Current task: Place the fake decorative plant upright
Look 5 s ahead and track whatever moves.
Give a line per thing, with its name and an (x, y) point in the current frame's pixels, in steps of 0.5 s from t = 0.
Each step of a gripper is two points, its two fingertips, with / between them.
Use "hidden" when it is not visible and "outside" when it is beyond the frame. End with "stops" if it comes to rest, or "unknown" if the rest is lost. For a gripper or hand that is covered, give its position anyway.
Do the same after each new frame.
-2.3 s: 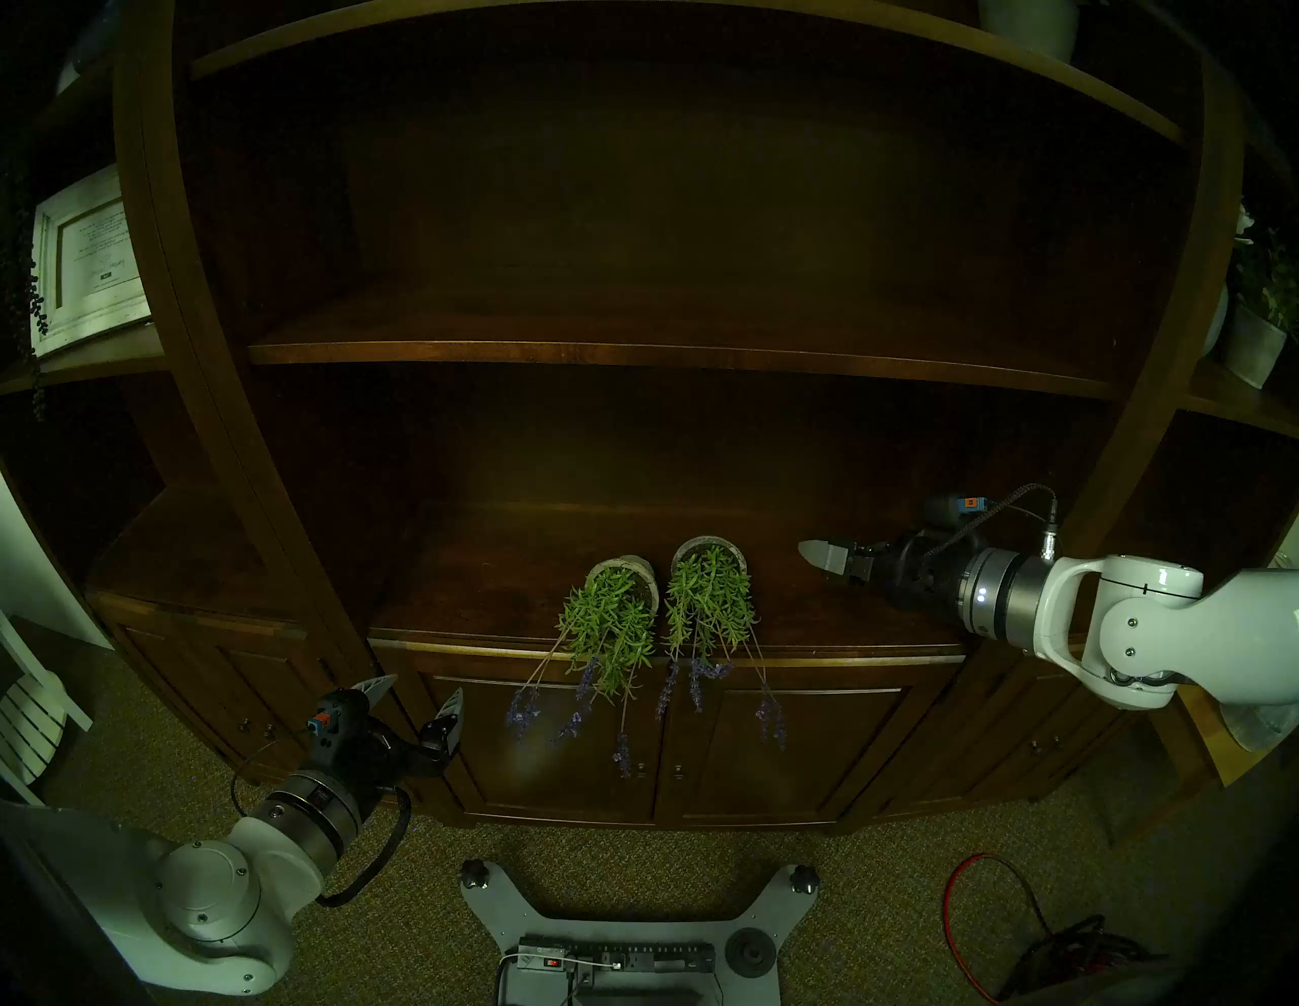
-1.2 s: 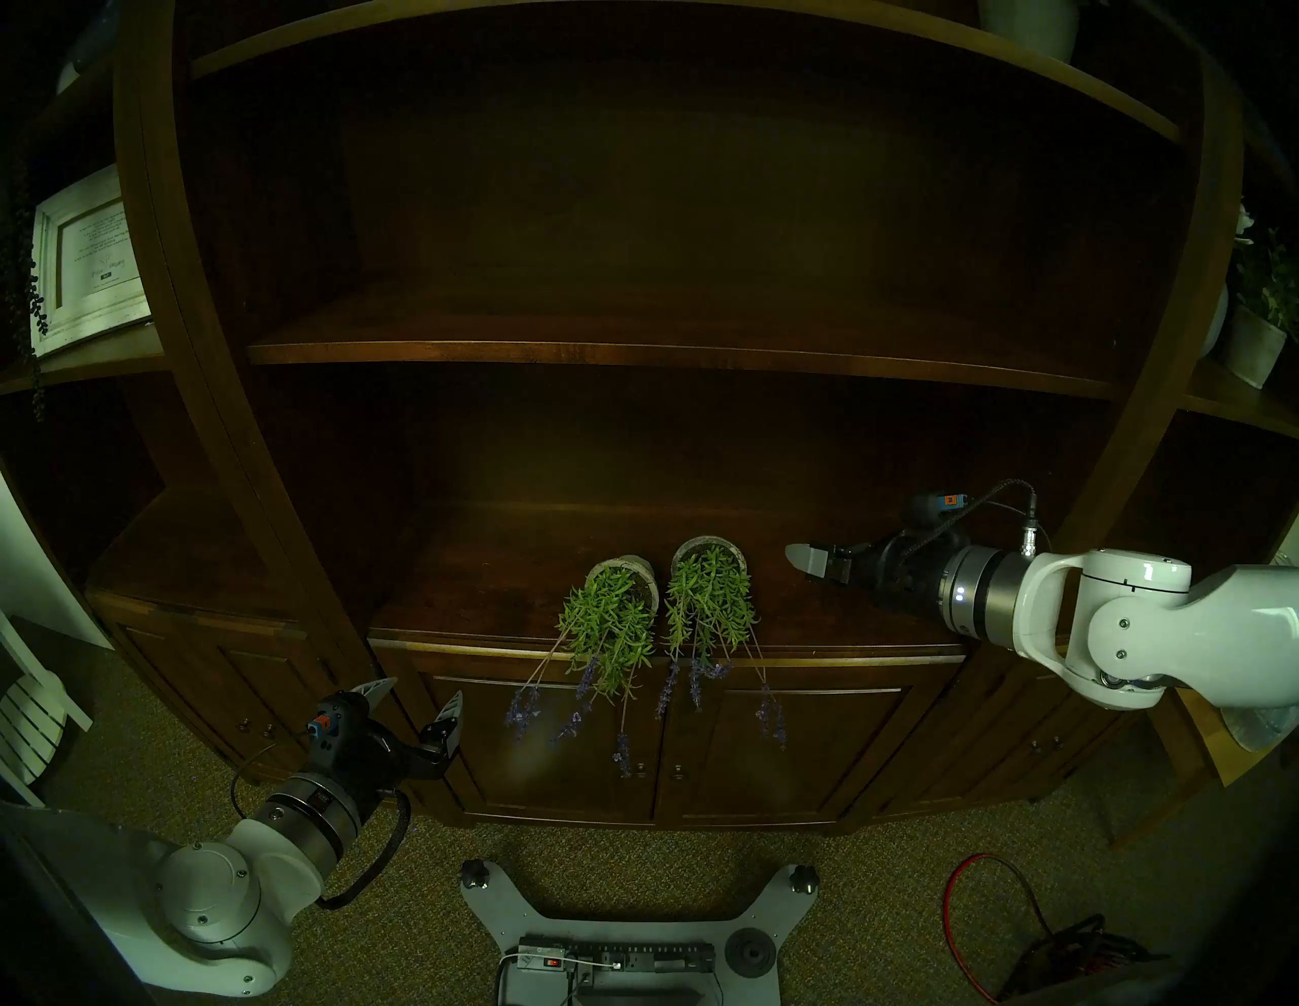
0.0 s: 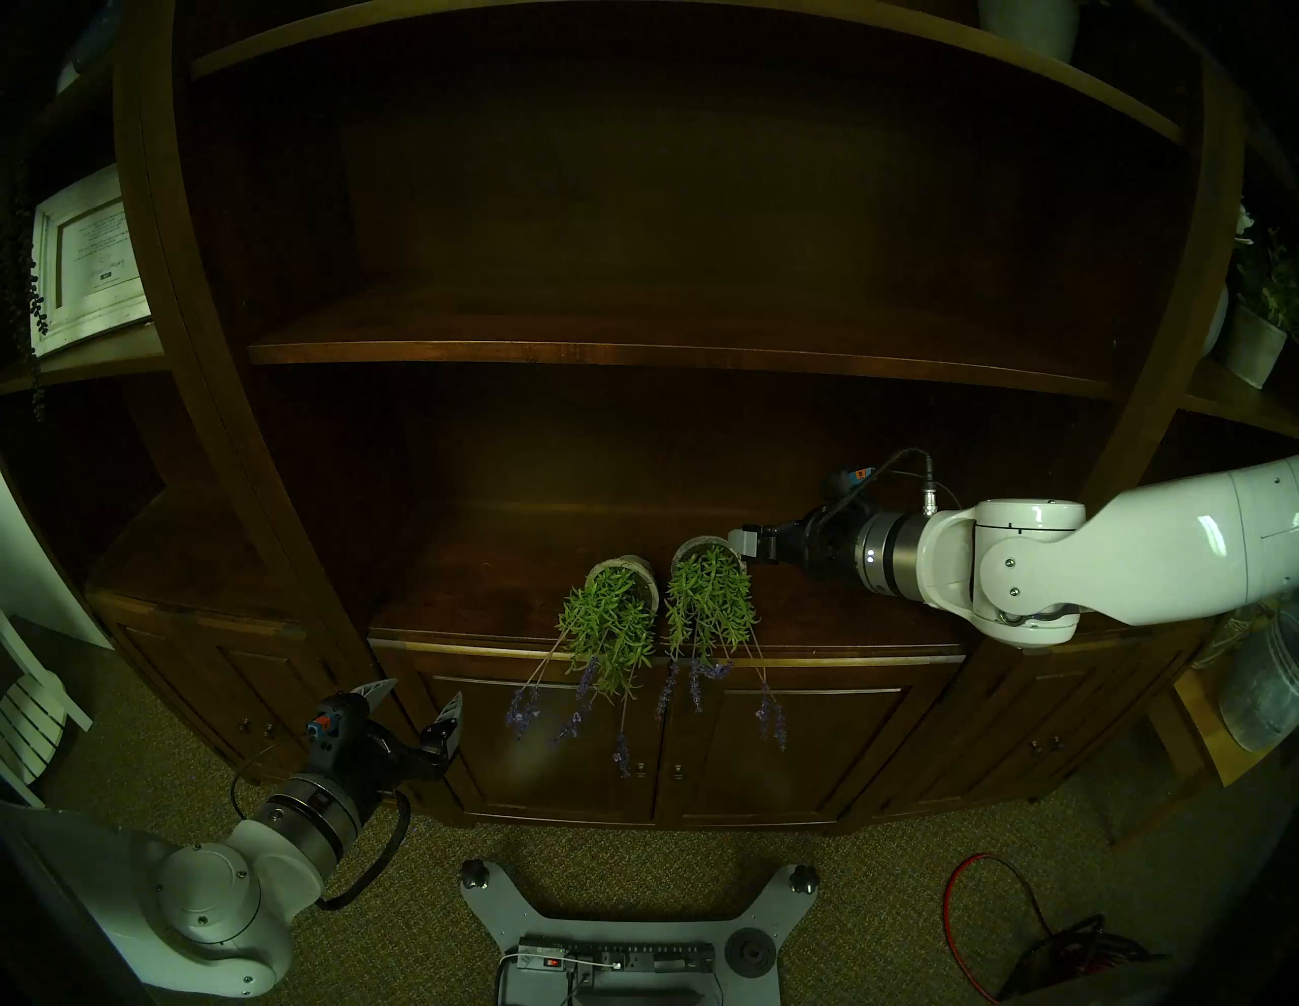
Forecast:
robot's right gripper: (803, 539)/(753, 540) (783, 546)/(734, 546) (789, 542)/(740, 543) (782, 530)/(732, 534) (775, 535)/(724, 539) (760, 539)/(709, 545) (760, 539)/(709, 547) (761, 538)/(710, 548) (758, 536)/(707, 547) (759, 539)/(708, 551) (743, 540)/(716, 547)

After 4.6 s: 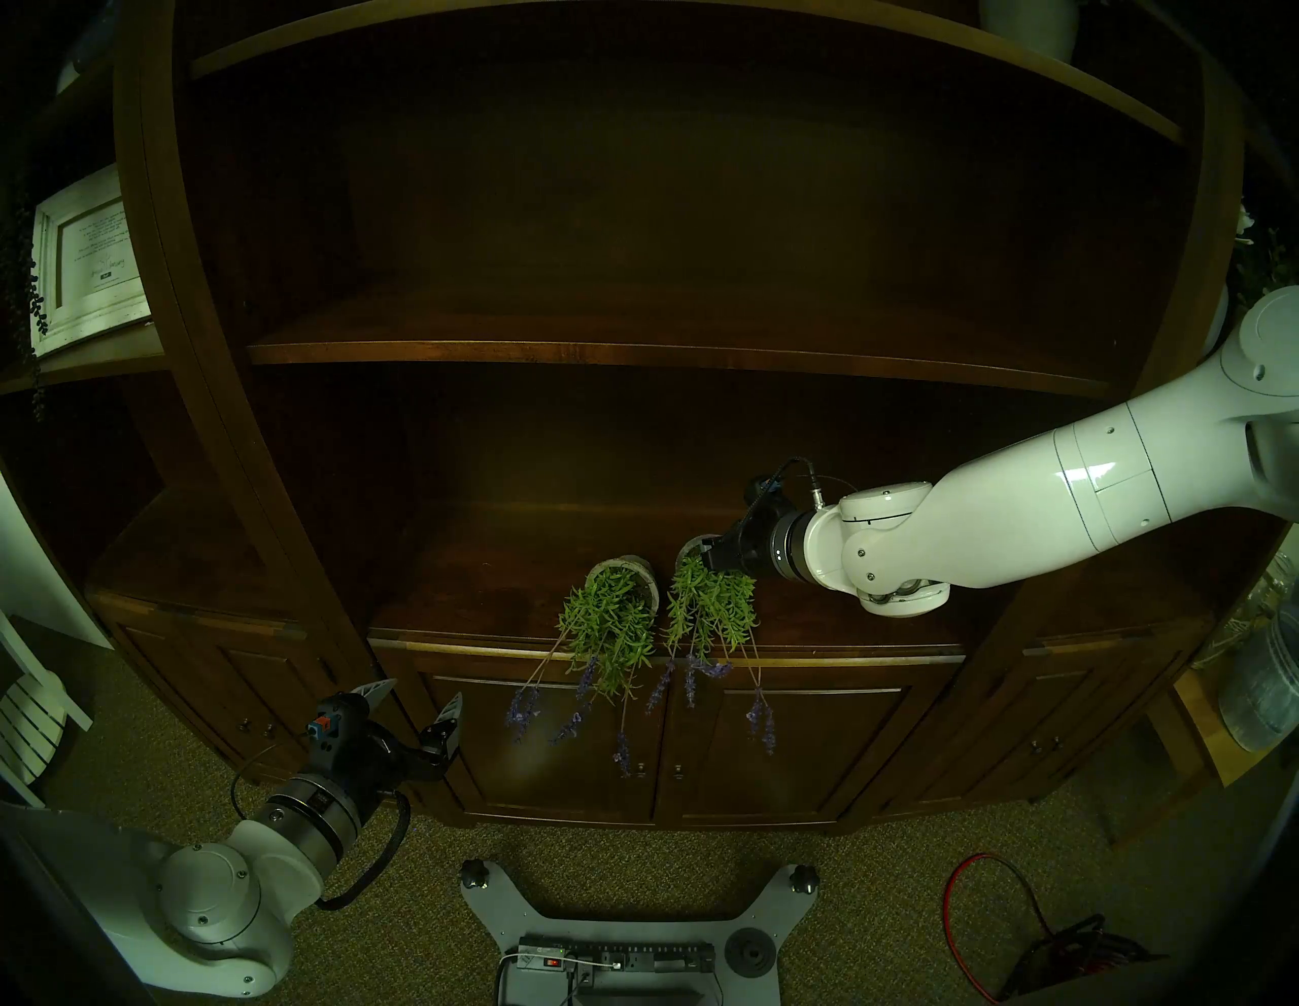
potted artificial lavender: (708, 602) (699, 595) (694, 590) (696, 581) (701, 563) (723, 535) (753, 516) (765, 512) stops
potted artificial lavender: (609, 623) (605, 621) (602, 620) (599, 619) (598, 619) (591, 615) (584, 613) (601, 616) (623, 620) (636, 622) (609, 621)
robot's right gripper: (757, 539)/(706, 552) (742, 540)/(717, 546) (741, 549)/(736, 551) (754, 552)/(750, 552) (765, 549)/(763, 549) (778, 548)/(775, 548) (801, 549)/(799, 549) (803, 548)/(802, 547) (814, 552)/(801, 548) stops

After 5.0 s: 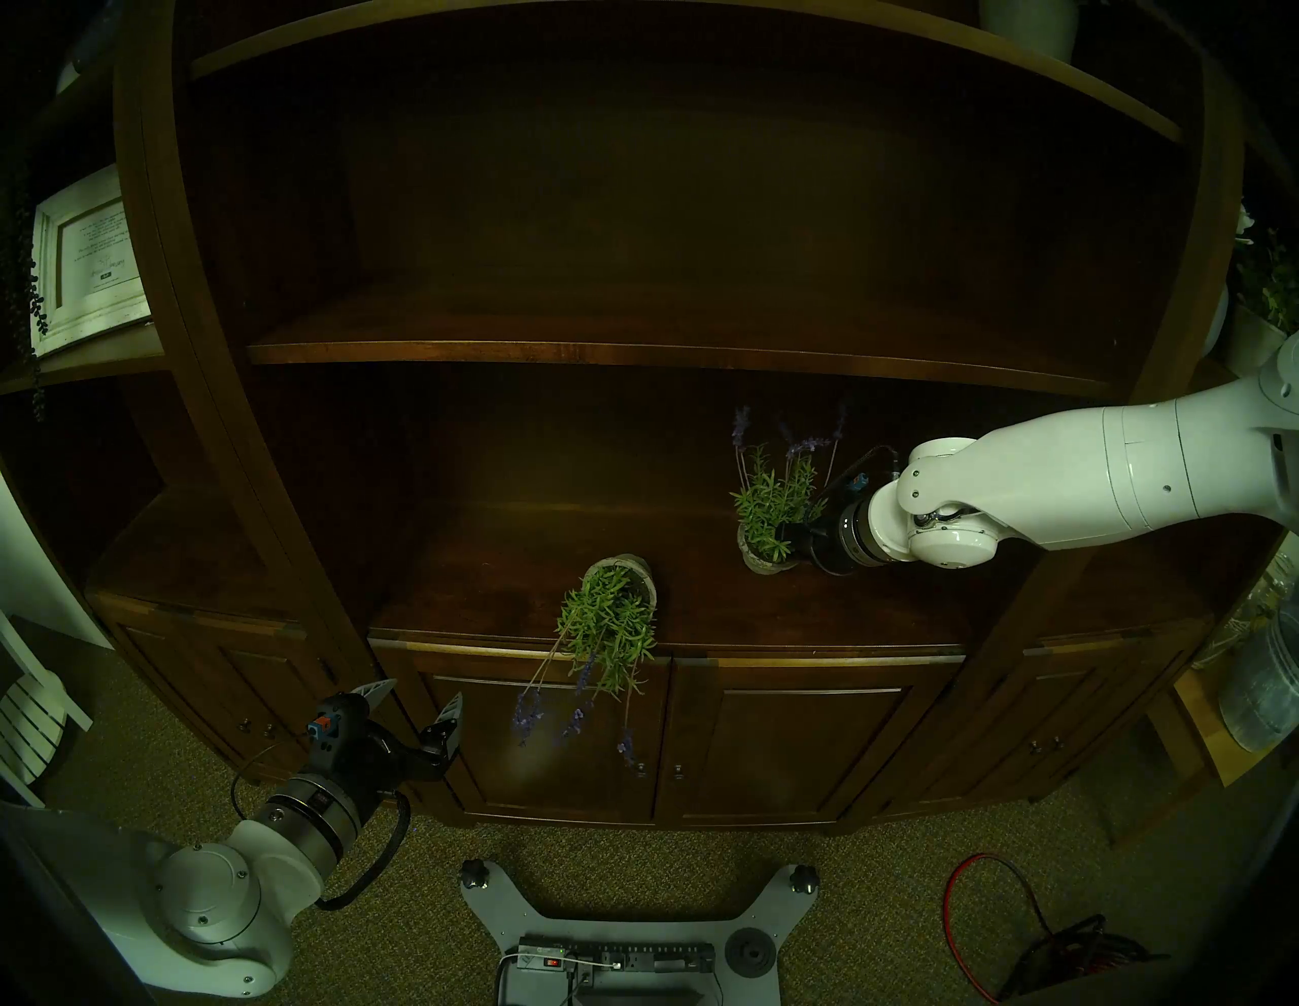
robot's right gripper: (817, 557)/(796, 551) (817, 562)/(796, 556) (819, 556)/(804, 552) (823, 552)/(809, 548) (820, 548)/(819, 547) (820, 548)/(819, 547) stops

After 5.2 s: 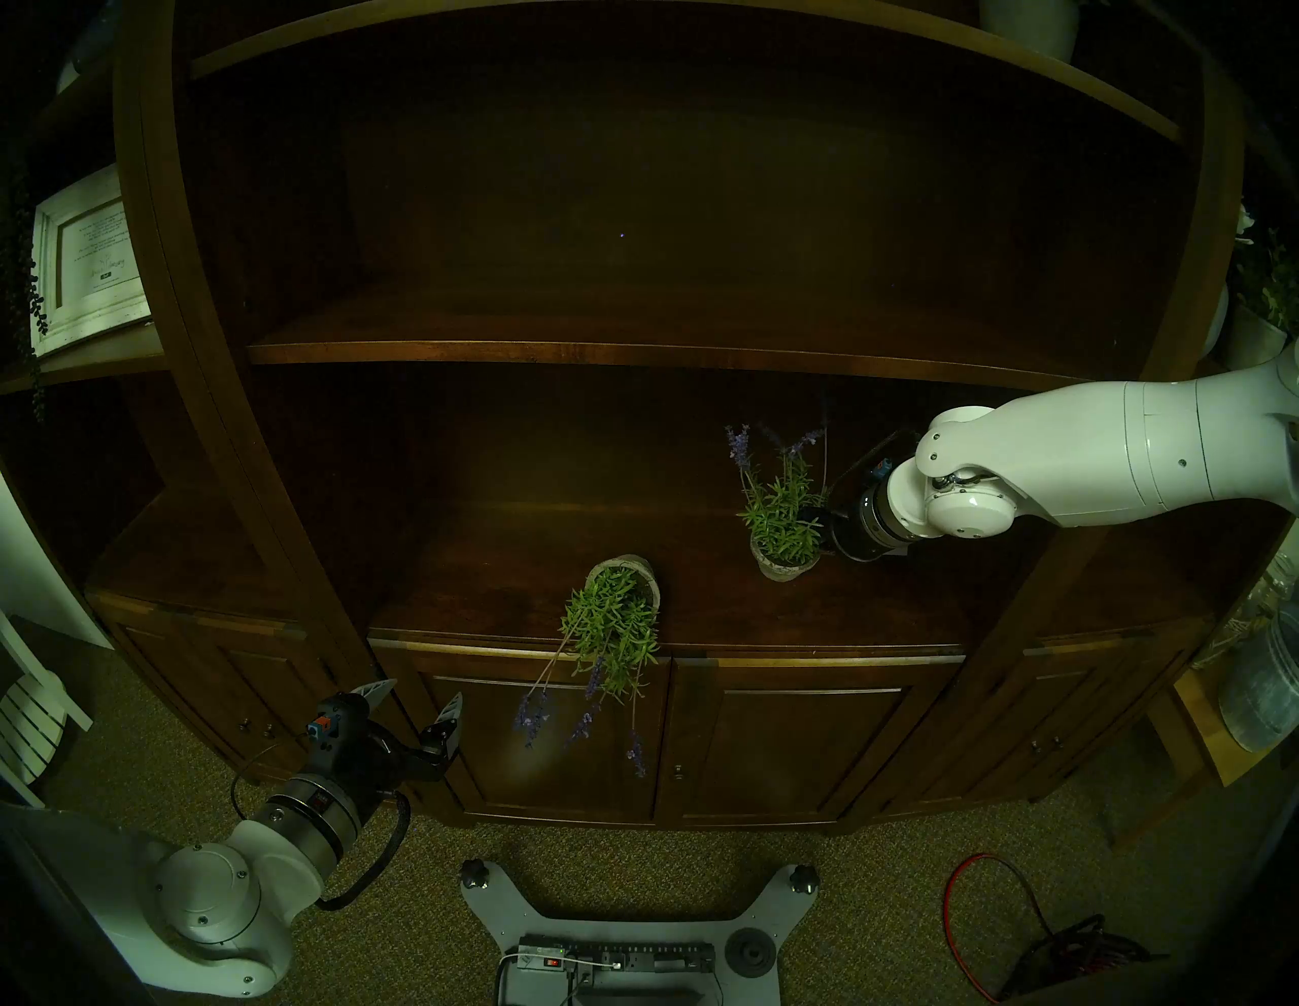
robot's right gripper: (831, 544)/(829, 544) (836, 541)/(835, 541) (840, 541)/(838, 540) (846, 538)/(845, 538) (846, 540)/(844, 539) (841, 541)/(840, 540) (848, 544)/(831, 538) (853, 547)/(835, 541) (861, 549)/(837, 540) (868, 549)/(837, 537) (879, 551)/(847, 539)

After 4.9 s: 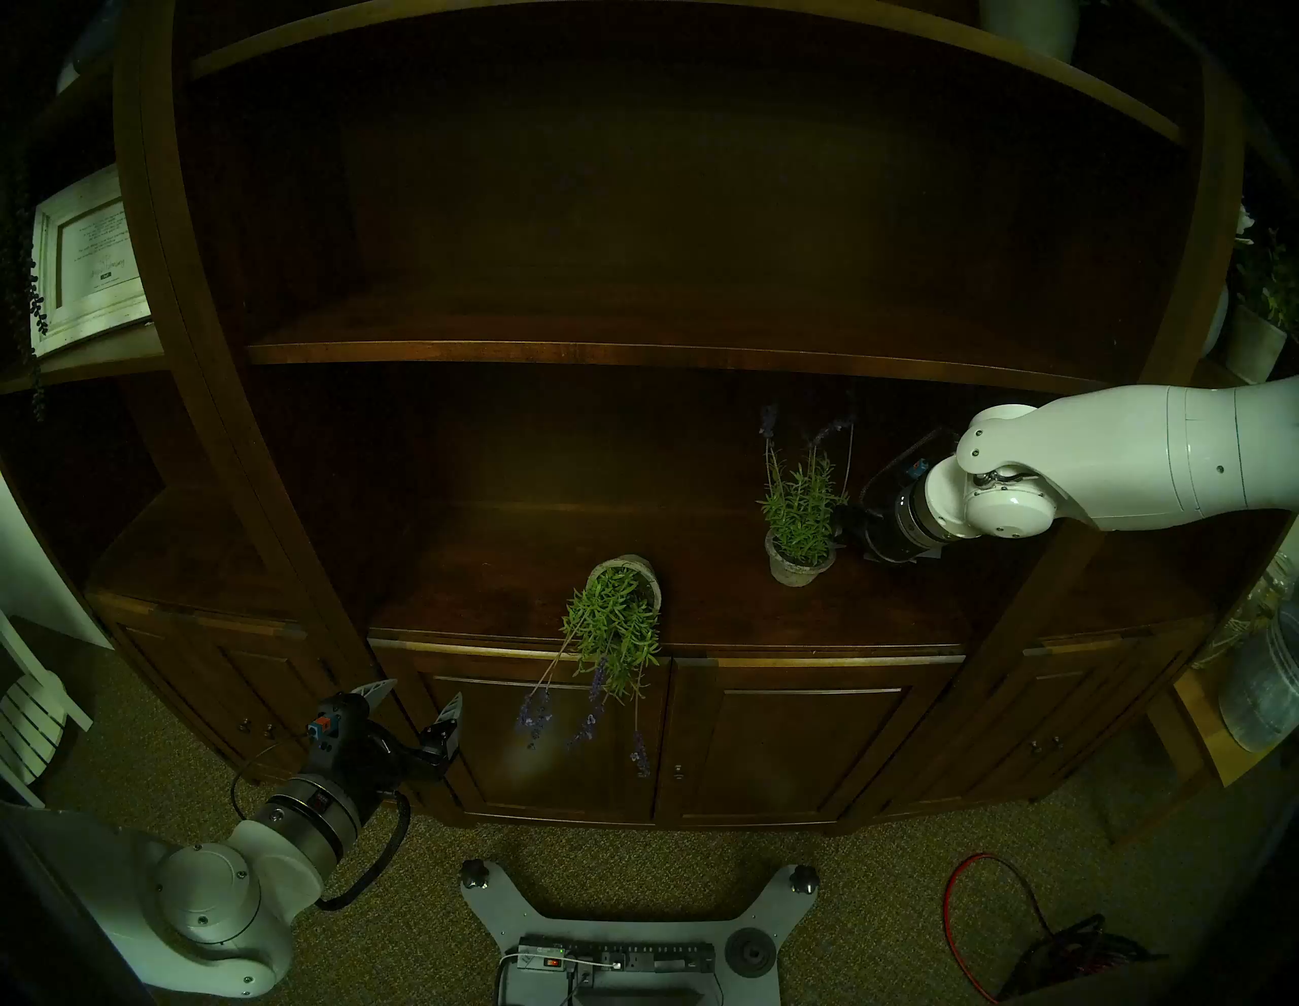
robot's right gripper: (878, 551)/(846, 539) (889, 552)/(856, 539) (889, 580)/(854, 567) (875, 600)/(817, 578) (873, 631)/(812, 615) (912, 623)/(851, 610) (934, 616)/(875, 603) (906, 621)/(851, 611) (867, 657)/(814, 657) (861, 659)/(810, 665) (850, 644)/(801, 652)

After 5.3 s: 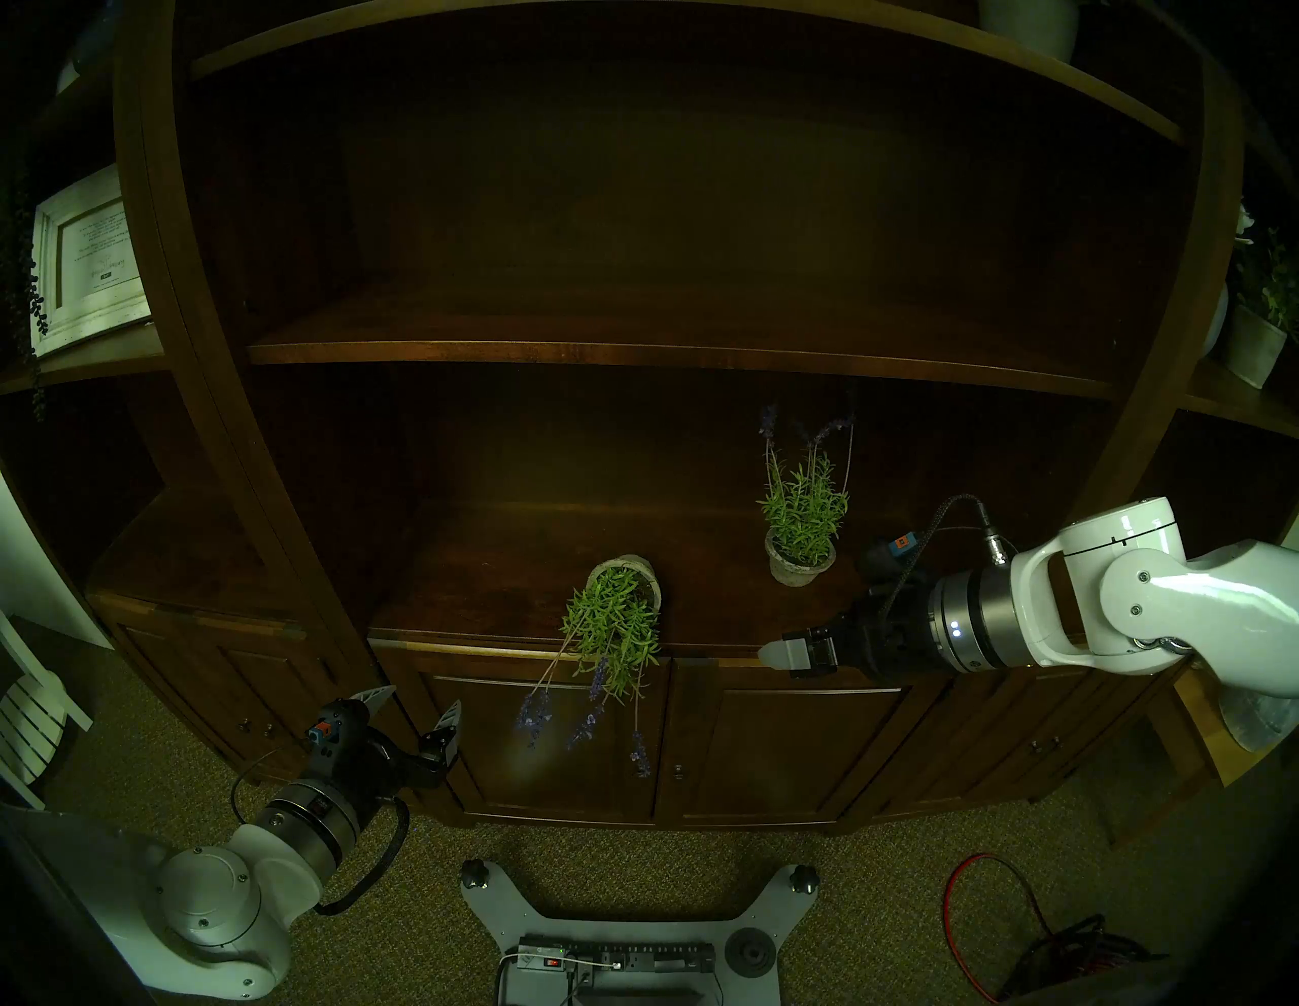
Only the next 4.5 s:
robot's left gripper: (375, 705)/(440, 721) (375, 705)/(440, 721) (375, 705)/(440, 721) (375, 705)/(440, 721) (375, 705)/(440, 721) (375, 705)/(440, 721) (383, 675)/(448, 691) (401, 622)/(466, 639) (422, 610)/(484, 630) (438, 607)/(497, 631)
robot's right gripper: (839, 638)/(792, 649) (828, 632)/(784, 648) (826, 626)/(784, 644) (824, 622)/(787, 642) (825, 618)/(792, 640) (841, 608)/(811, 631) (843, 610)/(819, 635) (847, 612)/(828, 641) (851, 616)/(837, 648) (856, 619)/(846, 654)

